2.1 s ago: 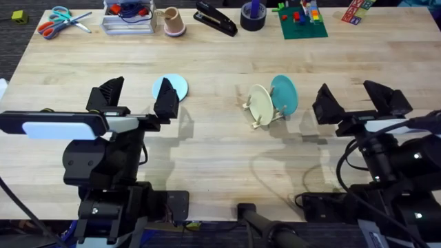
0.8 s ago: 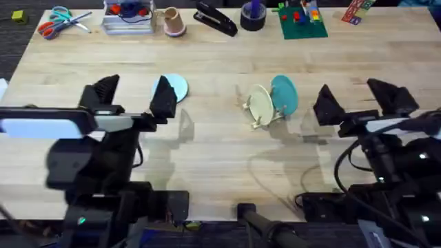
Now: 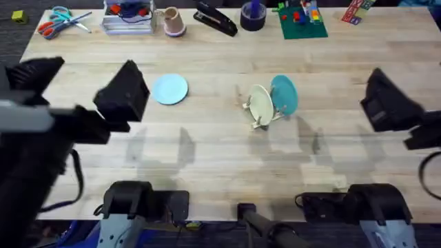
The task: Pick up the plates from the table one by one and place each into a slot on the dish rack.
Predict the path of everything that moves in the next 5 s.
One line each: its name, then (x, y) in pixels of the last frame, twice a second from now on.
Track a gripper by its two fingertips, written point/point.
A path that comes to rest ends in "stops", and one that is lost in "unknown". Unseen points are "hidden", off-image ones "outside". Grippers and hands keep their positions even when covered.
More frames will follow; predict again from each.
robot's left gripper: (60, 57)/(125, 59) (48, 31)/(117, 33) (51, 17)/(118, 20) (47, 17)/(116, 19) (65, 20)/(97, 21) (85, 30)/(85, 30) (118, 44)/(118, 44) (136, 65)/(136, 65) (152, 74)/(152, 74) (154, 81)/(154, 81) (156, 87)/(156, 87)
robot's right gripper: (381, 71)/outside (413, 40)/outside (410, 36)/outside (401, 39)/outside stops

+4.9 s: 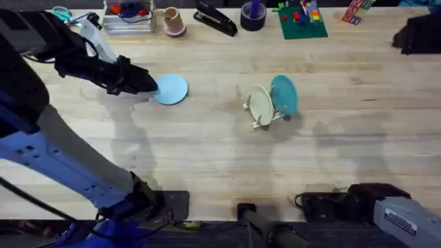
robot's right gripper: (402, 39)/outside (401, 39)/outside (345, 7)/(389, 7) (257, 20)/(291, 18) (206, 49)/(235, 46) (180, 66)/(209, 67) (167, 69)/(195, 77) (163, 73)/(190, 85) (162, 73)/(189, 85) (159, 70)/(186, 82) (159, 77)/(183, 87)

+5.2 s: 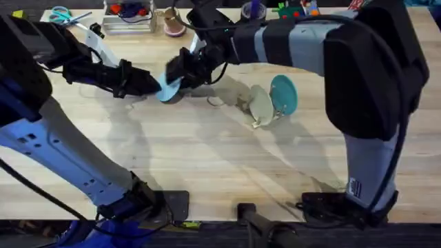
light blue plate: (170, 85) (169, 85) (170, 81) (174, 68) (204, 63) (252, 59) (290, 59) (301, 60) (304, 64) stops
robot's left gripper: (158, 87)/(158, 87) (158, 87)/(158, 87) (155, 84)/(155, 84) (140, 58)/(140, 58) (129, 57)/(129, 57) (112, 69)/(112, 69) (91, 77)/(127, 71) (87, 78)/(132, 69) stops
robot's right gripper: (170, 82)/(175, 84) (174, 84)/(174, 84) (173, 86)/(173, 86) (182, 67)/(182, 67) (212, 63)/(212, 63) (262, 56)/(262, 56) (304, 57)/(304, 57) (310, 58)/(310, 58) (312, 64)/(312, 64) stops

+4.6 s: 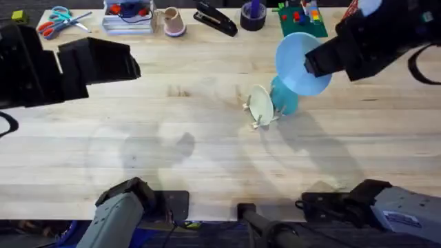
light blue plate: (304, 64) (304, 64) (296, 68) (304, 66) (307, 64) (300, 70) (296, 76) (292, 81) (288, 85) (284, 88) (282, 93)
robot's right gripper: (312, 64)/(312, 64) (312, 64)/(312, 64) (305, 67)/(305, 67) (310, 68)/(310, 68) (316, 64)/(316, 64) (308, 69)/(308, 69) (304, 76)/(304, 76) (301, 79)/(301, 79) (296, 84)/(296, 84) (291, 87)/(291, 87) (288, 91)/(288, 91)

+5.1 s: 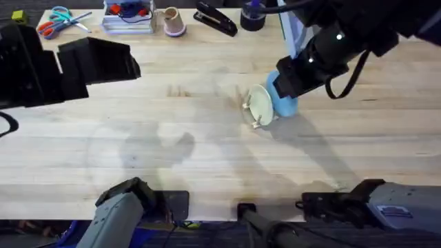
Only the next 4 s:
light blue plate: (282, 94) (280, 96) (278, 95) (274, 96) (272, 98) (270, 100) stops
robot's right gripper: (288, 92)/(288, 92) (286, 94)/(286, 94) (283, 92)/(283, 92) (280, 94)/(280, 94) (279, 96)/(279, 96) (277, 96)/(280, 95) (275, 97)/(281, 94) (281, 89)/(288, 86) (300, 86)/(328, 75)

